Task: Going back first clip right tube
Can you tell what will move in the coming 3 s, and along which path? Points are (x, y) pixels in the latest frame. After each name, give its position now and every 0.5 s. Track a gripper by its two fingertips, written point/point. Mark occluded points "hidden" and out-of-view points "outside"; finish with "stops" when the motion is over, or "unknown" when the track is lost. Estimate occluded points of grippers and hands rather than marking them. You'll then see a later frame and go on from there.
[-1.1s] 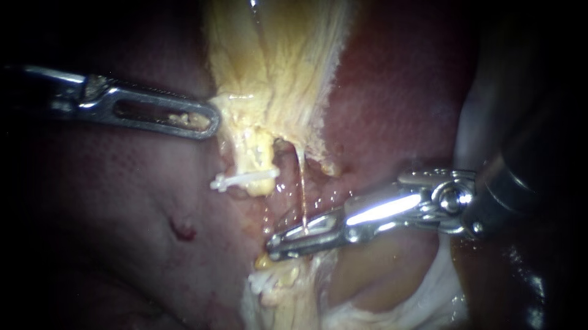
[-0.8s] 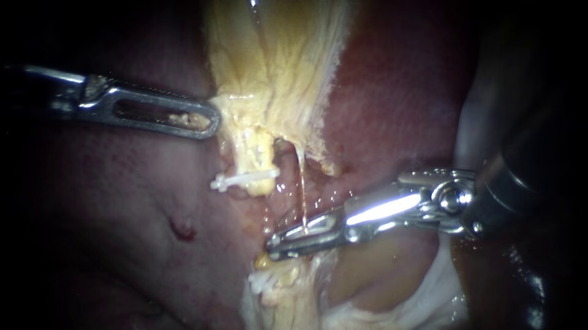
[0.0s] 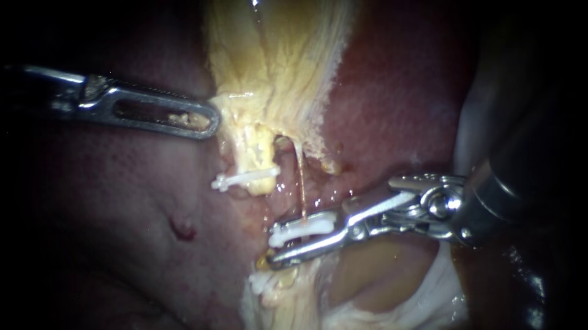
white surgical clip: (302, 229) (307, 213) (311, 205) (300, 214) (299, 214) (300, 213) (310, 213)
left gripper: (220, 118)/(217, 123) (220, 118)/(217, 123) (220, 118)/(217, 123) (220, 118)/(217, 123) (219, 118)/(217, 123) (224, 119)/(221, 124) (248, 125)/(245, 129)
right gripper: (272, 228)/(270, 262) (278, 205)/(275, 248) (308, 191)/(295, 237) (329, 178)/(332, 226) (336, 172)/(338, 224) (358, 159)/(363, 216) (364, 159)/(368, 215)

